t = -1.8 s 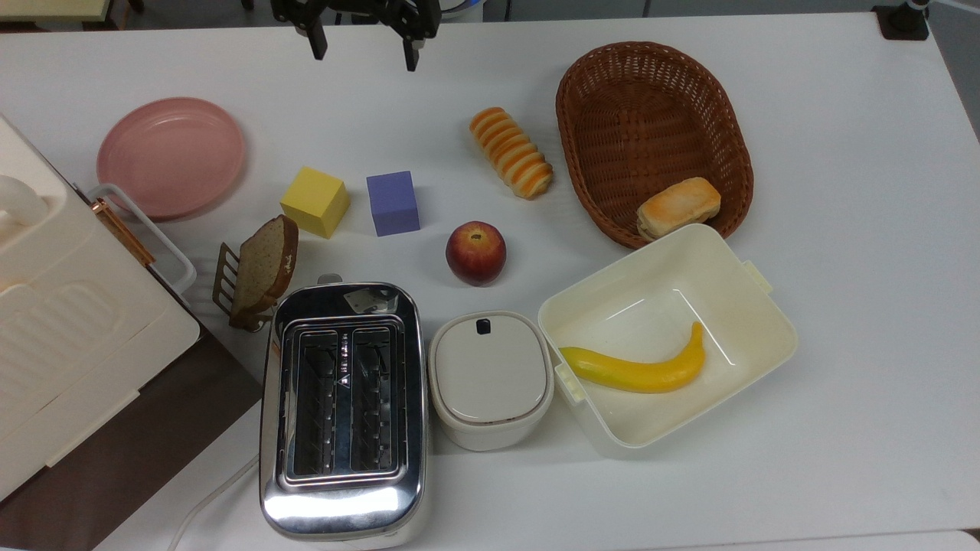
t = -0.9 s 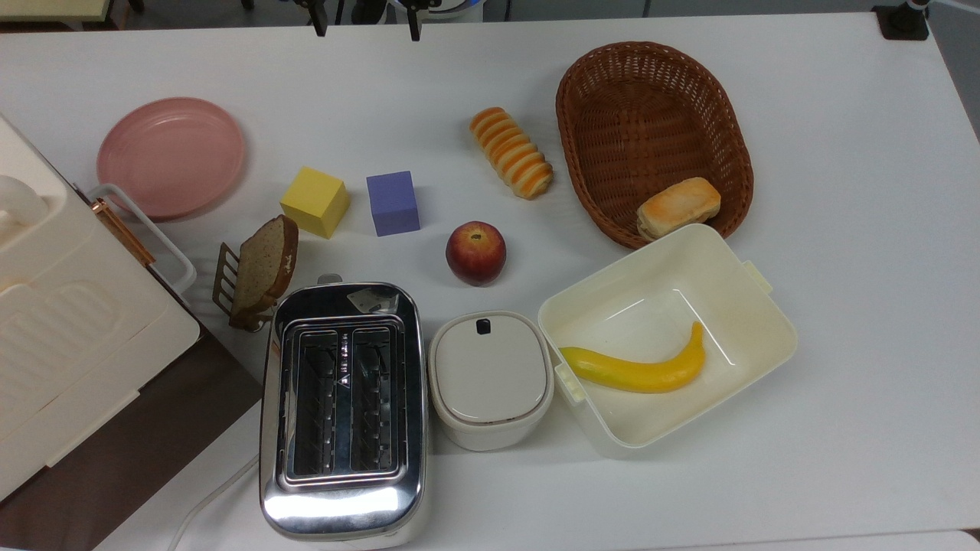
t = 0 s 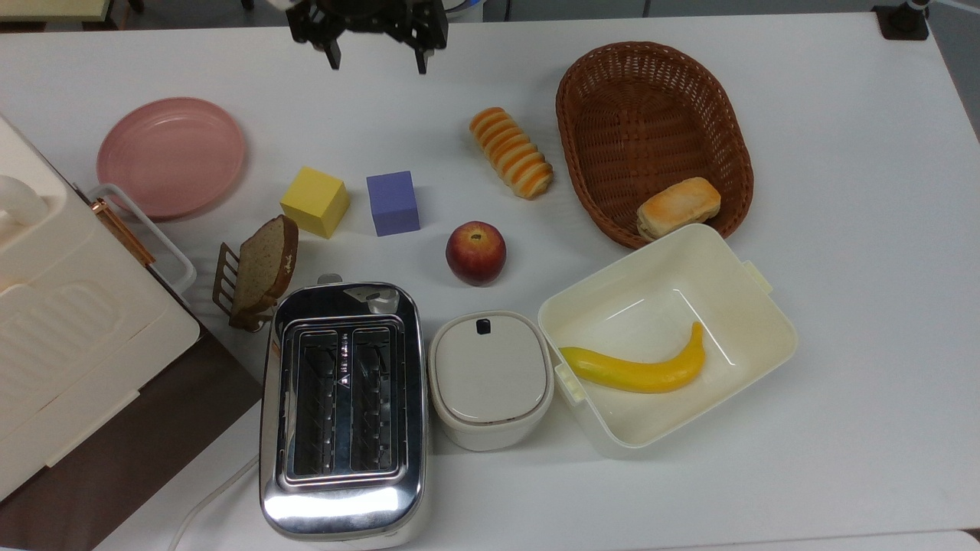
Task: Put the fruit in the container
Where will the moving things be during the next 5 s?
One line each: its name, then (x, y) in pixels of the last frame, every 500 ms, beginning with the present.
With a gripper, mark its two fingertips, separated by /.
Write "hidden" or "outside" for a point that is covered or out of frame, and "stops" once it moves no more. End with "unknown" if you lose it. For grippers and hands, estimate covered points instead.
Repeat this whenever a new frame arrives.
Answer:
gripper: (341, 64)/(420, 69) (342, 86)/(419, 90) (362, 133)/(436, 136) (381, 172)/(455, 173) (401, 207)/(473, 213) (433, 207)/(503, 211) (454, 236)/(521, 237) (450, 238)/(517, 239) (443, 241)/(509, 242) (437, 250)/(502, 251) (438, 256)/(493, 256)

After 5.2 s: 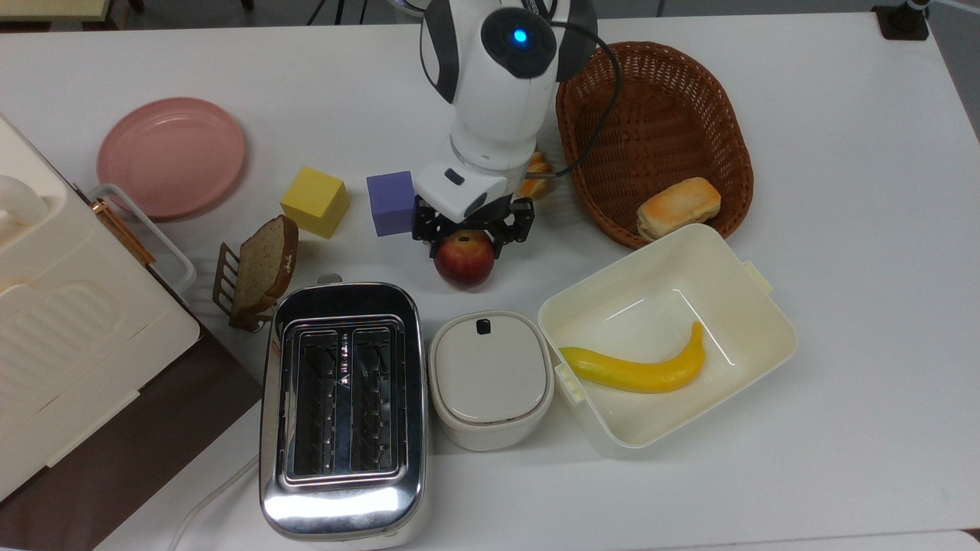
red apple: (464, 256) (461, 210) (515, 194) (578, 233) (594, 280) (613, 298) (624, 301) (630, 325) (637, 363) stops
yellow banana: (642, 369) (642, 369) (642, 369) (642, 369) (642, 369) (642, 369) (642, 369) (653, 377) (672, 390) stops
gripper: (436, 256)/(492, 257) (425, 204)/(491, 214) (467, 184)/(540, 192) (541, 225)/(612, 226) (559, 278)/(625, 279) (581, 299)/(643, 297) (594, 304)/(653, 300) (591, 302)/(657, 297) (577, 295)/(649, 293) (470, 98)/(556, 115) (320, 10)/(403, 36)

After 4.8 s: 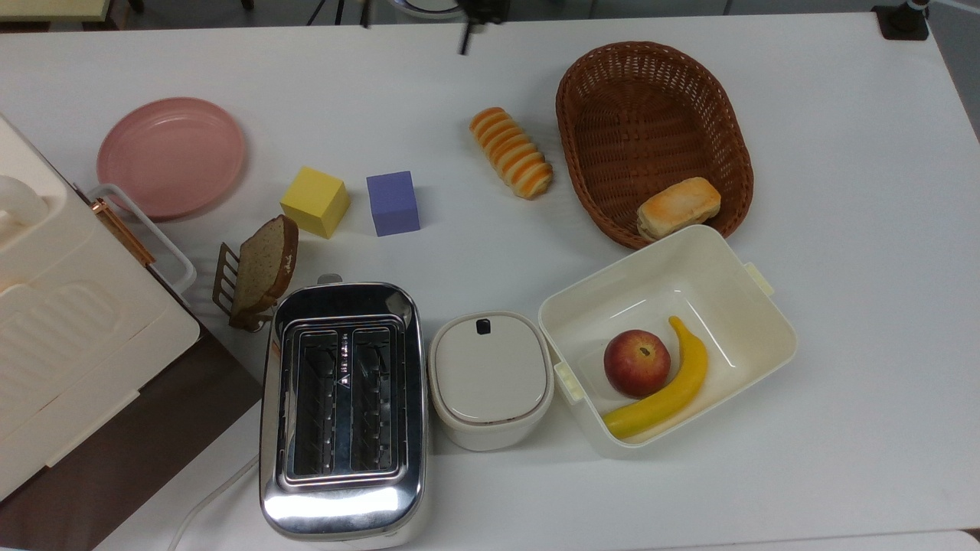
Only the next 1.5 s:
gripper: (369, 23)/(456, 48) (297, 8)/(378, 32) (320, 19)/(401, 40) (311, 19)/(394, 38)

